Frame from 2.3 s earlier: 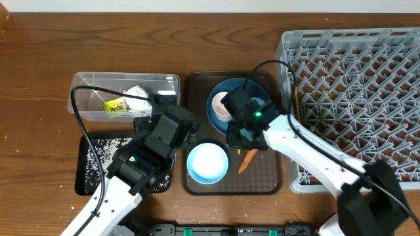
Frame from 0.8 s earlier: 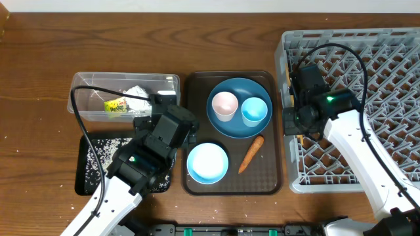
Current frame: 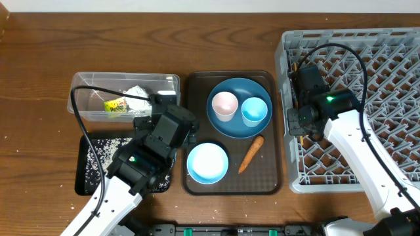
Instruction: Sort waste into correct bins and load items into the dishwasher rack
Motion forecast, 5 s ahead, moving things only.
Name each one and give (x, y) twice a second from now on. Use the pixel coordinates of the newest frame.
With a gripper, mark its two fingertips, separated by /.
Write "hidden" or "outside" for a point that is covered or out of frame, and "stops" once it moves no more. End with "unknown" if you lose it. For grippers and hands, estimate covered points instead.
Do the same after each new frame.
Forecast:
robot's left gripper: (149, 119)/(184, 117) (149, 119)/(184, 117) (149, 119)/(184, 117) (198, 142)/(214, 144) (239, 160)/(250, 164) (248, 156)/(258, 159) (244, 151)/(254, 154) (242, 153)/(251, 157) stops
robot's right gripper: (304, 125)/(307, 124) (295, 126)/(315, 123) (288, 126)/(323, 123) stops

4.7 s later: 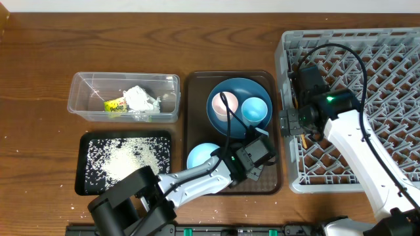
robot's left gripper: (246, 156)/(256, 159) (245, 155)/(255, 158) (248, 156)/(251, 157) (242, 149)/(245, 151) (165, 149)/(169, 148) (149, 158)/(152, 157) (150, 160)/(153, 159) (149, 163)/(157, 161) (166, 149)/(174, 146) (184, 151)/(192, 150) (175, 132)/(188, 130)

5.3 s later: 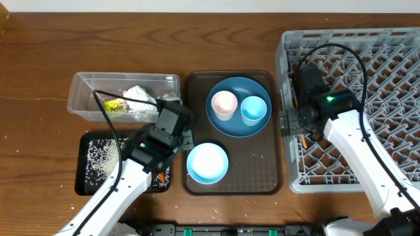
pink cup: (224, 105) (224, 105) (224, 105) (224, 105) (224, 105) (224, 105) (224, 105) (224, 105) (224, 105) (222, 114) (218, 125)
robot's left gripper: (173, 131)/(187, 129) (158, 130)/(170, 128) (155, 129)/(167, 127) (162, 127)/(174, 125) (197, 117)/(210, 118) (210, 99)/(223, 98) (212, 111)/(222, 110) (207, 107)/(217, 106) (208, 100)/(217, 99) (212, 102)/(213, 102) (191, 92)/(192, 92)
robot's right gripper: (287, 126)/(322, 122) (277, 132)/(301, 130) (258, 122)/(267, 121) (254, 127)/(268, 123) (270, 122)/(304, 120) stops

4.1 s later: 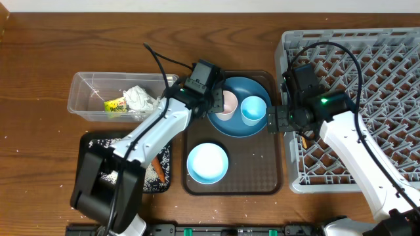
pink cup: (224, 105) (221, 116) (217, 127) (214, 138) (230, 123) (227, 113) (236, 122) (235, 120) (234, 118) (234, 115) (237, 113)
robot's left gripper: (209, 101)/(217, 100) (212, 101)/(213, 101) (184, 98)/(185, 98) (199, 133)/(199, 133) (216, 115)/(217, 115) (220, 111)/(220, 111) (228, 115)/(228, 115) (228, 115)/(228, 115) (227, 114)/(227, 114) (227, 119)/(227, 118) (225, 121)/(227, 120)
robot's right gripper: (271, 122)/(305, 120) (271, 122)/(305, 120) (271, 122)/(305, 120) (271, 122)/(305, 119) (275, 122)/(307, 117) (266, 149)/(287, 123) (254, 151)/(266, 122) (238, 143)/(243, 123) (236, 137)/(241, 122) (237, 133)/(241, 119) (241, 126)/(247, 113)

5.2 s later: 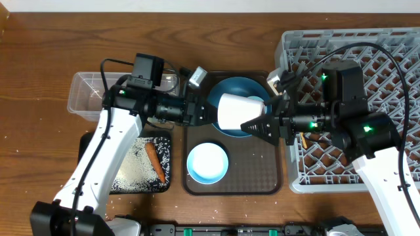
pink cup: (240, 112) (277, 116) (311, 123) (322, 134) (318, 144) (316, 145) (315, 144) (314, 143) (313, 145) (312, 150) (310, 154)
robot's left gripper: (220, 117)/(224, 116) (197, 125)/(208, 123) (188, 125)/(210, 122) stops
robot's right gripper: (243, 126)/(250, 114) (271, 122)/(285, 118) (307, 132)/(327, 132) (318, 142)/(339, 143) (314, 151)/(335, 152) (311, 152)/(331, 154) (310, 148)/(330, 150) (310, 150)/(331, 151) (307, 150)/(334, 152) (307, 149)/(334, 151) (303, 148)/(338, 151)

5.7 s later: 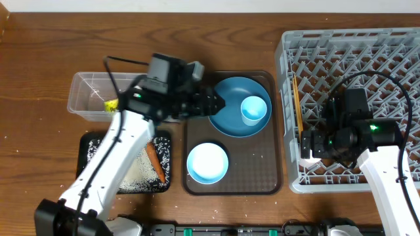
light blue cup: (253, 110) (253, 110) (253, 111) (253, 111) (252, 113) (246, 108) (240, 104) (236, 102) (241, 108) (246, 114) (250, 118)
robot's left gripper: (208, 107)/(226, 103) (236, 107)/(254, 106) (238, 112)/(252, 110) (238, 112)/(244, 111) (240, 111)/(241, 111) (237, 93)/(238, 93) (217, 93)/(218, 93) (220, 99)/(221, 99) (222, 102)/(222, 102) (240, 118)/(241, 118) (241, 118)/(241, 118)
robot's right gripper: (303, 148)/(338, 151) (303, 148)/(338, 151) (303, 148)/(338, 151) (303, 148)/(338, 151) (303, 148)/(338, 151) (303, 148)/(338, 151) (302, 148)/(338, 150) (283, 137)/(313, 140) (261, 143)/(269, 128) (263, 142)/(263, 122) (263, 136)/(262, 124)

